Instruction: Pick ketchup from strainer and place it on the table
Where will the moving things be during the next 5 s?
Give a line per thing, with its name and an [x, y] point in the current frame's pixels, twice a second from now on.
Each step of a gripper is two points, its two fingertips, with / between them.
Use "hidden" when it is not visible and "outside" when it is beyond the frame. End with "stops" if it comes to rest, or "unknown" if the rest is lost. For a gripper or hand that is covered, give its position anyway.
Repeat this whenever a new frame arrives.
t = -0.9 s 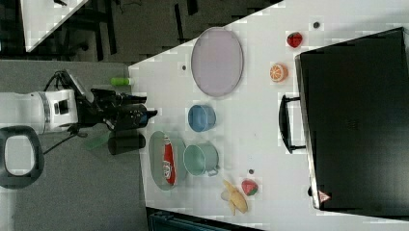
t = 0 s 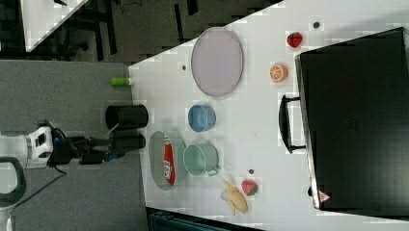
red ketchup bottle: [169, 161] [169, 161] [169, 161] [168, 160] [168, 160] [165, 158] [148, 152] [132, 146] [151, 128] [188, 115] [218, 124]
black robot gripper: [125, 154]/[114, 141] [134, 163]/[125, 158] [143, 170]/[137, 170] [154, 168]/[148, 167] [164, 166]/[159, 165] [169, 163]/[164, 162] [153, 158]/[148, 156] [137, 152]/[131, 151] [157, 135]/[150, 133] [193, 123]/[186, 121] [224, 133]/[216, 130]

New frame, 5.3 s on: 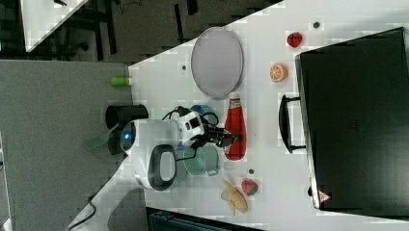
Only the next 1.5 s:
red ketchup bottle: [235, 130] [248, 122] [252, 120] [252, 120]
black robot gripper: [241, 138]/[233, 135] [244, 141]/[228, 133] [192, 135]/[178, 117] [139, 127]/[130, 103]

